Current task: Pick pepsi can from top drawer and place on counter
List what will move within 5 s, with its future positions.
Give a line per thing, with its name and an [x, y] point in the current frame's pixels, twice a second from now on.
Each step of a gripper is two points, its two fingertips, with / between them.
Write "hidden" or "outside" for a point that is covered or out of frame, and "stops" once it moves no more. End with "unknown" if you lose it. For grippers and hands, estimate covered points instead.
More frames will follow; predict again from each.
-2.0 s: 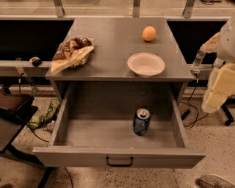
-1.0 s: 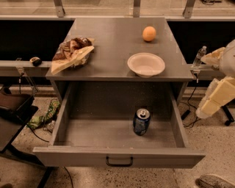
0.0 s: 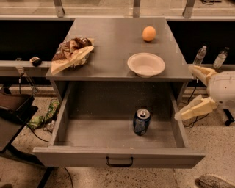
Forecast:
blue pepsi can: [142, 122] [142, 122] [142, 122] [142, 122] [142, 122] [142, 122] [142, 122] [136, 122] [136, 110] [134, 85] [123, 46]
robot gripper: [176, 117]/[189, 68] [172, 119]/[186, 69] [168, 124]/[182, 76] [159, 131]/[172, 87] [151, 135]/[164, 95] [143, 136]/[155, 101] [135, 135]/[144, 109] [129, 130]/[137, 111] [129, 116]/[136, 98] [126, 92]/[134, 71] [113, 51]/[121, 33]

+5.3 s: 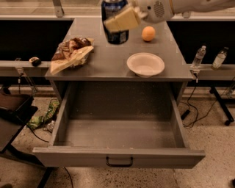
blue pepsi can: [115, 19] [112, 21] [108, 22] [108, 21] [109, 22] [112, 26] [115, 33] [114, 35] [114, 37] stops
robot gripper: [104, 24]/[113, 8] [102, 24]/[110, 11] [99, 24]/[107, 14] [99, 23]/[107, 14] [101, 23]/[108, 14] [103, 27]/[111, 18] [106, 33]/[114, 24] [106, 36]/[114, 27] [105, 37]/[113, 28] [103, 39]/[113, 27] [99, 42]/[114, 26]

